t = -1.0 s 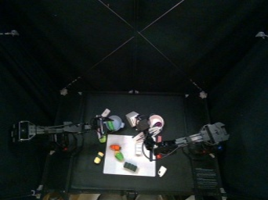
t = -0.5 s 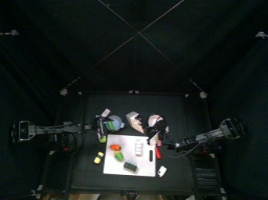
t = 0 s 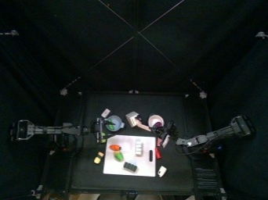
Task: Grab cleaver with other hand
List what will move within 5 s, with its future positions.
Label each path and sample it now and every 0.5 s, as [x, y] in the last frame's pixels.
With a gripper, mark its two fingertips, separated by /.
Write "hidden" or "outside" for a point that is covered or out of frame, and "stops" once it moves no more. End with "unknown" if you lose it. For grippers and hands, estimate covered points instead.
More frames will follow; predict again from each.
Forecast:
cleaver with black handle: [146, 128] [143, 133] [142, 134] stops
left gripper: [116, 135]/[115, 124] [119, 141]/[118, 130] [125, 142]/[124, 131] [126, 141]/[126, 131] [130, 140]/[129, 130] [132, 136]/[131, 129] [133, 137]/[132, 131] [133, 136]/[133, 134] stops
right gripper: [149, 130]/[150, 128] [146, 134]/[147, 133] [145, 136]/[145, 134] [145, 136]/[145, 134] [145, 136]/[145, 134] [144, 136]/[145, 134] [144, 137]/[145, 135] [144, 137]/[144, 135] [144, 137]/[144, 135] [145, 139]/[146, 132] [147, 137]/[147, 129]

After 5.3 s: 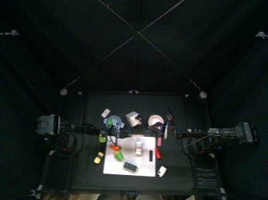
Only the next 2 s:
right gripper: [148, 136]/[148, 128] [151, 135]/[151, 128] [155, 134]/[154, 127] [154, 136]/[153, 128] [152, 139]/[151, 130]

